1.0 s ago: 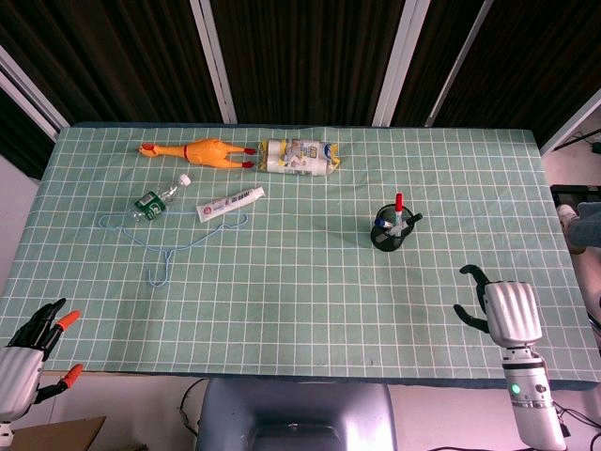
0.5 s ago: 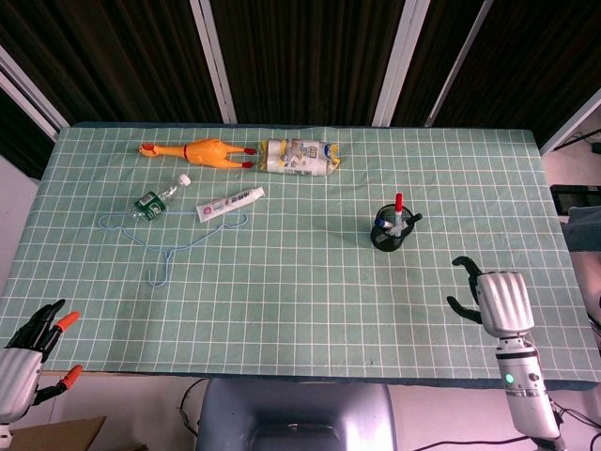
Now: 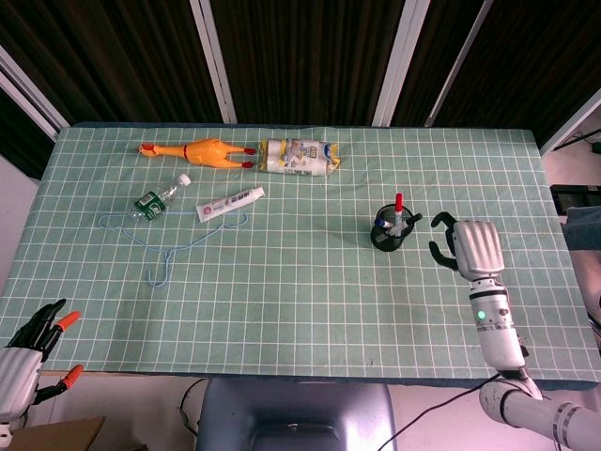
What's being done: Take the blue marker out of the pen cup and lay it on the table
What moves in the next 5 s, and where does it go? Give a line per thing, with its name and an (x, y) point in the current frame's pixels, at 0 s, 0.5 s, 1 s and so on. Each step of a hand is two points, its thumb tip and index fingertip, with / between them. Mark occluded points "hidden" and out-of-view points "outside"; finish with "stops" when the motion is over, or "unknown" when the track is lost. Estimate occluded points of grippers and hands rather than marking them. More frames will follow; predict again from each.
blue marker: (388, 226) (388, 226) (388, 226) (388, 226) (388, 227) (390, 227) (390, 224) (381, 227) (384, 252) (396, 270) (395, 275)
right robot hand: (431, 242)/(432, 225) (404, 232)/(405, 214) (387, 228)/(387, 214) (382, 227)/(380, 219) (381, 229)/(379, 221) (384, 229)/(382, 221) (383, 225)/(381, 217) (365, 230)/(365, 220) (364, 254)/(365, 245) (376, 276)/(375, 264) (378, 284)/(374, 261)

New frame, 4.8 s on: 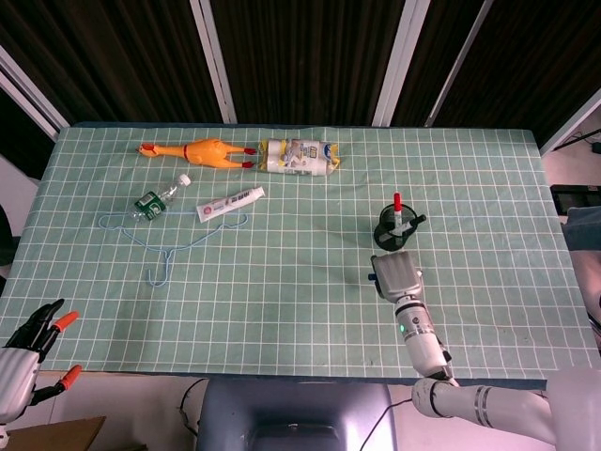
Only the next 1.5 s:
right robot hand: (377, 281)/(375, 268) (379, 288)/(373, 252) (394, 288)/(392, 260) (466, 318)/(482, 258)

